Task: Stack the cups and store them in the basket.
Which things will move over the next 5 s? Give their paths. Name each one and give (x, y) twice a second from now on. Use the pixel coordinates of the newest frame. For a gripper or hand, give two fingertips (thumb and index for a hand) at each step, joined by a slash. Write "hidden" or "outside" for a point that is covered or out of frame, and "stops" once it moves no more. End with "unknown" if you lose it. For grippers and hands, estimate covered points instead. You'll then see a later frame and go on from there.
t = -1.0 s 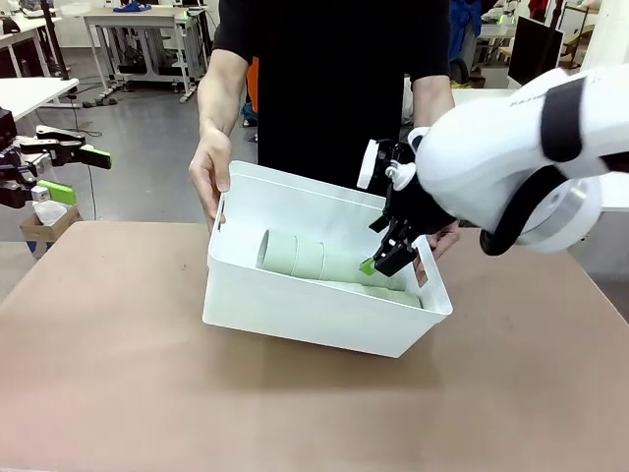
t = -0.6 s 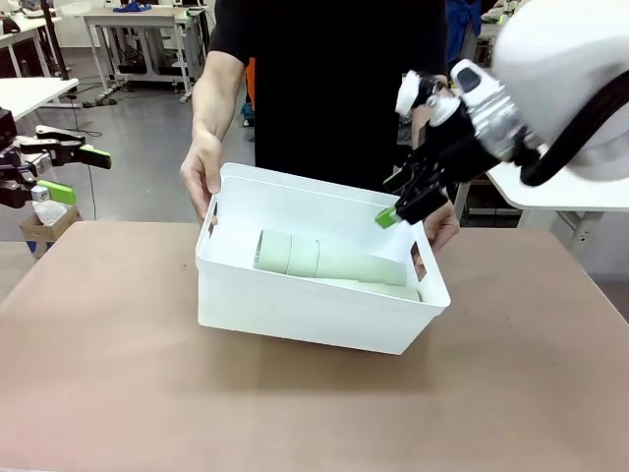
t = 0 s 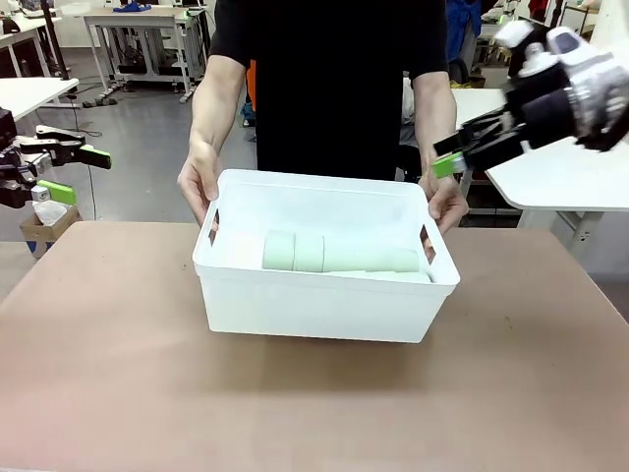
white plastic basket: (324, 256) (327, 246) (329, 235) (331, 225) (331, 213) (343, 190) (384, 168) (443, 144) (490, 122) (514, 100) (527, 92)
stack of pale green cups: (340, 257) (343, 244) (346, 232) (348, 220) (348, 208) (355, 186) (390, 165) (450, 141) (498, 117) (521, 95) (529, 87)
hand on the left: (212, 198)/(214, 229) (216, 189)/(218, 219) (220, 180)/(223, 209) (223, 171)/(226, 200) (225, 159)/(228, 188) (239, 139)/(242, 165) (290, 126)/(296, 152) (382, 116)/(391, 143) (456, 103)/(468, 131) (502, 76)/(511, 105) (530, 66)/(540, 93)
hand on the right: (434, 215)/(427, 245) (434, 202)/(428, 232) (434, 189)/(430, 220) (433, 177)/(431, 208) (431, 166)/(429, 197) (433, 144)/(432, 172) (453, 121)/(453, 145) (485, 93)/(487, 115) (508, 70)/(512, 89) (509, 56)/(509, 65) (508, 53)/(506, 57)
robot's right gripper: (434, 154)/(433, 171) (524, 151)/(538, 168) (540, 161)/(561, 180) stops

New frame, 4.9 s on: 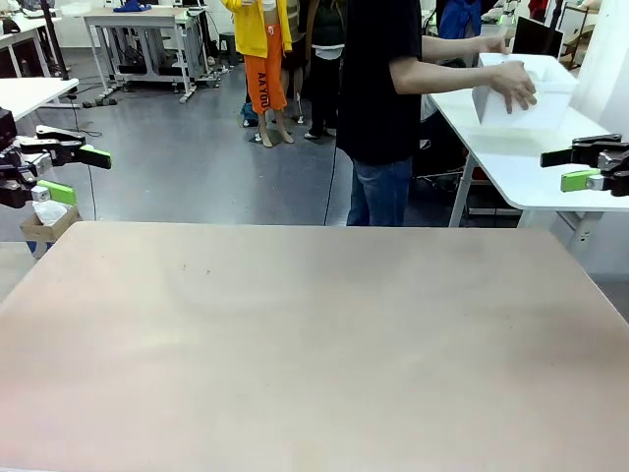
white plastic basket: (525, 91) (536, 95) (545, 106) (549, 114) stops
hand on the left: (525, 65)/(536, 92) (549, 71)/(557, 95) (565, 87)/(570, 108) (569, 95)/(574, 118) (568, 101)/(573, 122) (545, 119)/(547, 133) (446, 166)/(443, 177) (417, 174)/(413, 185) (407, 172)/(403, 184) stops
hand on the right: (507, 52)/(505, 56) (510, 58)/(511, 63) (520, 70)/(517, 75) (524, 78)/(520, 82) (523, 81)/(519, 85) outside outside outside outside outside outside

